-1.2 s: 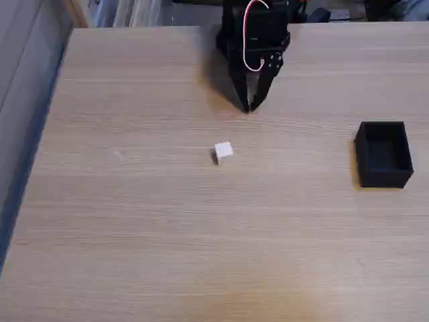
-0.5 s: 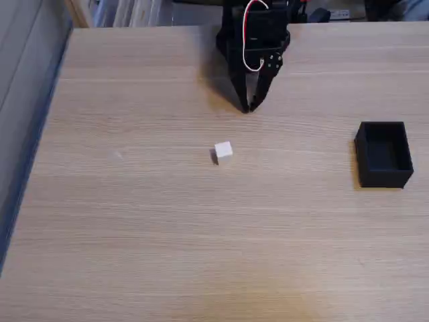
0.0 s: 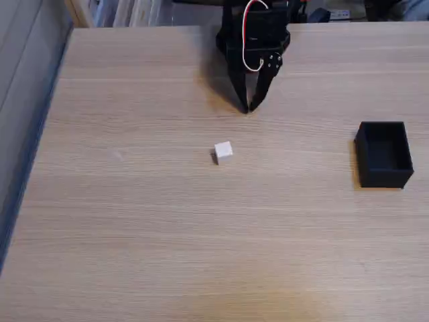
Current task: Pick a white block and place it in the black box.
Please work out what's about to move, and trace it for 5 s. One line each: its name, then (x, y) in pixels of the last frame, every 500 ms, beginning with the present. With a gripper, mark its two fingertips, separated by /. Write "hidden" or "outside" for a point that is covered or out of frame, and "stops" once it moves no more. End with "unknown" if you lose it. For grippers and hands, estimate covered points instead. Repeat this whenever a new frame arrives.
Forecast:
white block: (224, 153) (224, 153) (224, 153) (224, 153) (224, 153) (224, 153) (223, 152) (220, 150) (216, 147) (263, 136) (322, 122)
gripper: (249, 110)/(249, 110) (248, 110)/(248, 110) (244, 107)/(245, 107) (235, 106)/(245, 106) (222, 123)/(248, 125) (213, 138)/(240, 140) (211, 150)/(238, 152) (207, 161)/(234, 163) (209, 158)/(220, 159) (263, 141)/(274, 139) (320, 131)/(332, 128)

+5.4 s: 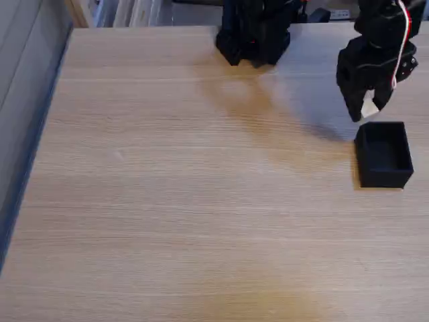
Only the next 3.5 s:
white block: (369, 111) (402, 118) (407, 131) (376, 146) (374, 150) stops
gripper: (357, 121)/(368, 117) (391, 129)/(403, 124) (396, 142)/(408, 138) (394, 151)/(418, 143) (365, 122)/(365, 122) (274, 117)/(274, 117) (248, 114)/(248, 114) (251, 110)/(251, 110)

